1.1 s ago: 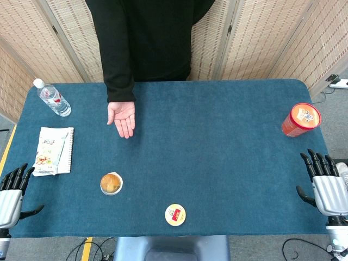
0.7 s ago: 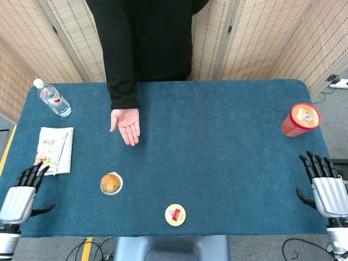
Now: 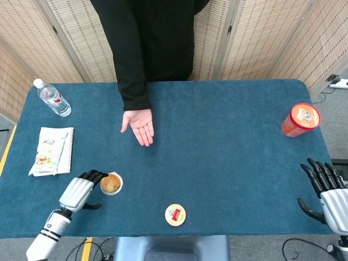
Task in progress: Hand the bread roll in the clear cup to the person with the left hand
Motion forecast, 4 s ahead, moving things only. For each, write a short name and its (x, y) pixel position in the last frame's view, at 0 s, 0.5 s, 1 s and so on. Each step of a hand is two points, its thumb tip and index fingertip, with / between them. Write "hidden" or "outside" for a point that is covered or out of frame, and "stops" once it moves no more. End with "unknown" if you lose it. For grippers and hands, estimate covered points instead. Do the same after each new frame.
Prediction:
bread roll in clear cup: (111, 183) (111, 183) (110, 187) (109, 182) (118, 159) (149, 144) (144, 131) (141, 130) (139, 127)
left robot hand: (102, 205)/(108, 175) (110, 194)/(116, 168) (111, 197)/(114, 177) (110, 192)/(112, 171) (120, 171)/(121, 147) (150, 154)/(154, 133) (145, 141)/(149, 121) (145, 153)/(157, 117) (104, 178)/(112, 136)
right robot hand: (299, 198)/(302, 165) (302, 196)/(306, 162) (302, 199)/(307, 165) (301, 202)/(305, 169) (301, 202)/(305, 168) (306, 197)/(311, 163) (306, 188)/(312, 154) (303, 189)/(307, 154) (292, 194)/(291, 160)

